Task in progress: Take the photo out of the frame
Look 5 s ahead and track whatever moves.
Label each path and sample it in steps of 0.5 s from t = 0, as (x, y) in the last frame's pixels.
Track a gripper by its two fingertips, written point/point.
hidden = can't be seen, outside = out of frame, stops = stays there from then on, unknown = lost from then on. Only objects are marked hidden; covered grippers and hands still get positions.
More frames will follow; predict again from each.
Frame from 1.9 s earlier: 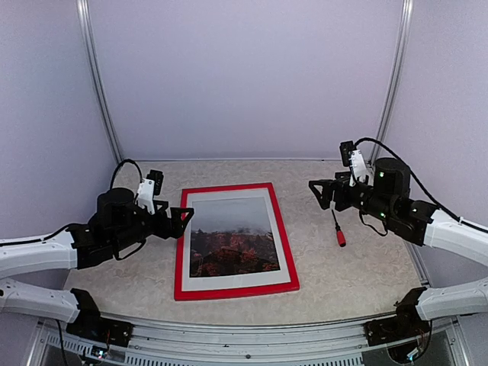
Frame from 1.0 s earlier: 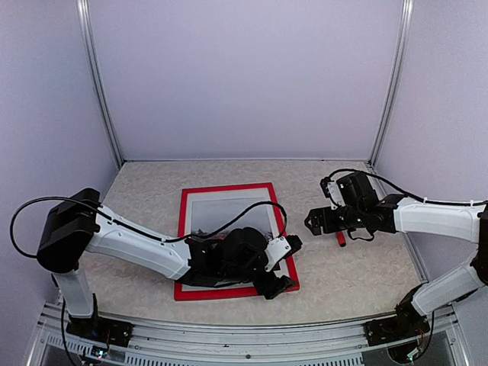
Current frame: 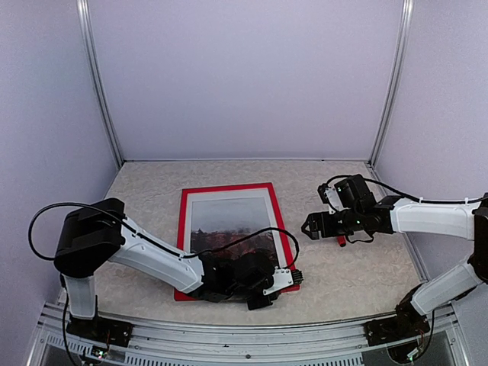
red picture frame: (232, 237) (228, 239) (228, 241) (231, 241) (232, 238) (253, 221) (266, 186) (264, 169) (242, 194) (231, 210) (233, 219)
robot's left gripper: (276, 284)/(278, 294) (275, 287)/(277, 294) (276, 280)/(278, 286) (281, 284)/(283, 291) (281, 280)/(284, 288) (263, 228)/(277, 255) (199, 193)/(221, 200) (145, 200)/(164, 195) (139, 207)/(152, 197) (156, 213)/(164, 199) (170, 216)/(174, 205)
robot's right gripper: (303, 229)/(326, 226) (300, 238)/(322, 239) (289, 242)/(303, 251) (282, 241)/(287, 250) (284, 242)/(285, 245) (301, 213)/(303, 216) (317, 150)/(321, 151) (267, 159)/(272, 155) (244, 206)/(247, 200) (221, 238)/(224, 231) (217, 253)/(220, 247)

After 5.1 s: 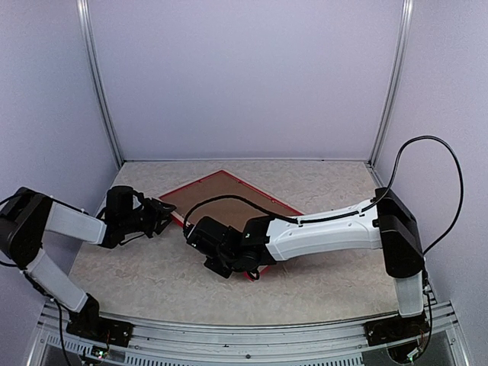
red picture frame: (233, 220) (236, 228) (242, 232) (242, 233) (242, 233) (242, 233) (247, 236) (245, 241) stops
robot's left gripper: (171, 217)/(175, 207) (171, 229)/(174, 221) (155, 223)/(164, 212) (151, 187)/(168, 180) (175, 201)/(191, 199) (178, 210)/(192, 209) (176, 233)/(192, 232) (170, 254)/(190, 252) (169, 216)/(189, 213) (147, 205)/(172, 198) (150, 207)/(173, 200)
robot's right gripper: (216, 255)/(220, 249) (220, 266)/(223, 262) (249, 260)/(258, 251) (280, 250)/(298, 244) (298, 254)/(319, 254) (295, 254)/(311, 254) (303, 242)/(316, 241) (299, 229)/(312, 226) (318, 204)/(334, 201) (335, 222)/(351, 221) (335, 237)/(347, 236)

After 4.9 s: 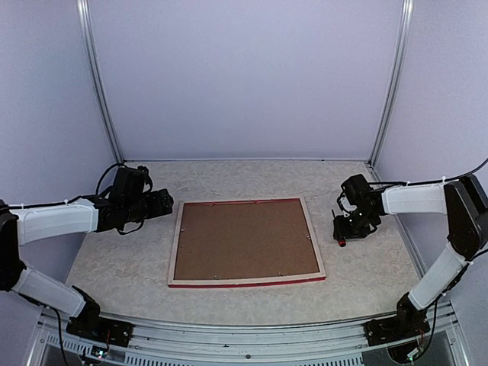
red-handled screwdriver: (339, 231) (339, 230) (317, 193) (292, 213) (266, 235) (265, 236) (265, 236) (266, 227) (263, 192) (263, 173) (264, 176)
robot's left gripper: (149, 207)/(172, 200) (154, 206)/(176, 200) (189, 196)/(202, 194) (237, 210)/(239, 213) (252, 224)/(253, 226) (254, 228)/(254, 229) (254, 228)/(254, 228) (255, 216)/(255, 216) (249, 171)/(248, 171) (250, 168)/(249, 168) (252, 172)/(252, 172)
robot's right gripper: (335, 236)/(348, 235) (340, 239)/(343, 239) (320, 208)/(323, 207) (283, 237)/(284, 234) (275, 249)/(275, 245) (274, 249)/(275, 245) (275, 249)/(275, 246) (269, 234)/(276, 215) (266, 191)/(272, 179) (264, 181)/(267, 176) (264, 176)/(266, 172)

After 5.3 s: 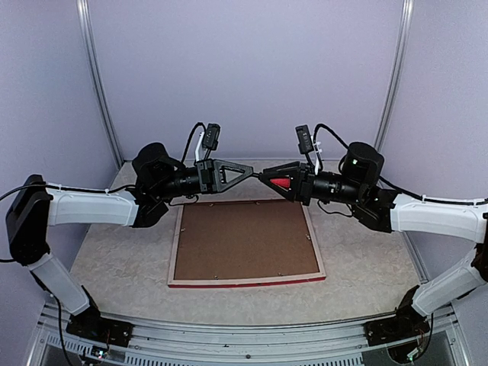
red picture frame: (245, 241) (245, 241) (245, 241) (245, 241) (245, 241) (258, 250) (275, 263) (279, 266) stops
red-handled screwdriver: (265, 178) (263, 179) (262, 181) (274, 184) (250, 206) (245, 217) (247, 225) (243, 230) (239, 232) stops
robot's left gripper: (252, 171)/(252, 171) (251, 171)/(251, 171) (252, 176)/(253, 175) (188, 195)/(202, 192) (166, 231)/(178, 229) (176, 236)/(182, 235) (206, 243)/(211, 242) (207, 243)/(218, 242) (201, 260)/(210, 260) stops
robot's right gripper: (261, 178)/(263, 174) (259, 183)/(260, 181) (258, 185)/(260, 183) (273, 189)/(276, 187) (248, 211)/(252, 209) (236, 221)/(240, 219) (245, 229)/(249, 226) (241, 235)/(245, 232) (237, 237)/(241, 235) stops

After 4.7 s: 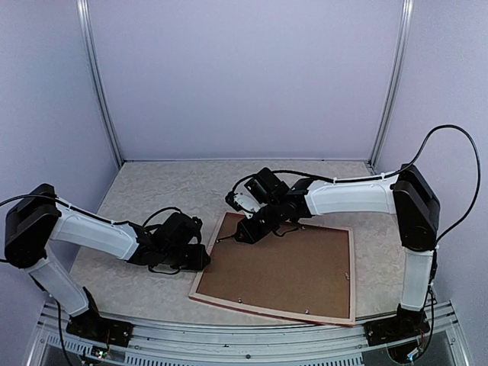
red-handled screwdriver: (239, 234) (237, 234) (236, 243) (260, 230) (284, 211) (297, 209) (306, 212) (309, 214) (295, 216) (273, 212) (271, 213)
robot's left gripper: (204, 260)/(209, 260) (204, 260)/(209, 260) (206, 258)/(210, 258) (206, 257)/(210, 257) (199, 241)/(212, 242) (202, 196)/(218, 198) (209, 190)/(224, 192) (211, 209)/(225, 211) (219, 219)/(231, 221) (221, 221)/(227, 222) (222, 221)/(227, 222)
robot's right gripper: (236, 240)/(240, 237) (234, 238)/(238, 235) (235, 255)/(238, 251) (263, 233)/(266, 229) (284, 216)/(289, 212) (301, 216)/(306, 213) (305, 219)/(310, 216) (305, 218)/(311, 216) (292, 219)/(297, 217) (268, 215)/(272, 214) (268, 217)/(272, 215)

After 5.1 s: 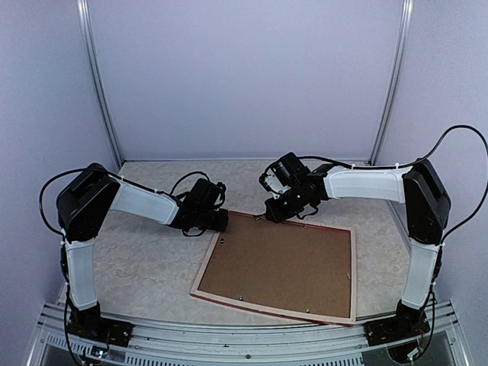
red picture frame: (280, 265) (279, 266) (279, 266) (278, 266) (278, 266) (276, 266) (272, 268) stops
red-handled screwdriver: (271, 213) (273, 214) (275, 216) (276, 217) (270, 217) (276, 215) (299, 217) (318, 225) (324, 230) stops
robot's left gripper: (222, 221)/(227, 222) (222, 221)/(226, 221) (222, 221)/(226, 221) (222, 221)/(226, 221) (222, 221)/(226, 221) (222, 221)/(225, 221) (203, 227)/(215, 228) (240, 198)/(256, 208) (263, 209)/(273, 223) (264, 217)/(272, 229) (263, 218)/(267, 223)
robot's right gripper: (268, 217)/(273, 215) (272, 219)/(277, 217) (276, 221)/(280, 219) (274, 220)/(278, 219) (263, 220)/(267, 218) (270, 219)/(275, 216) (297, 218)/(302, 216) (315, 225)/(321, 224) (320, 231)/(325, 230) stops

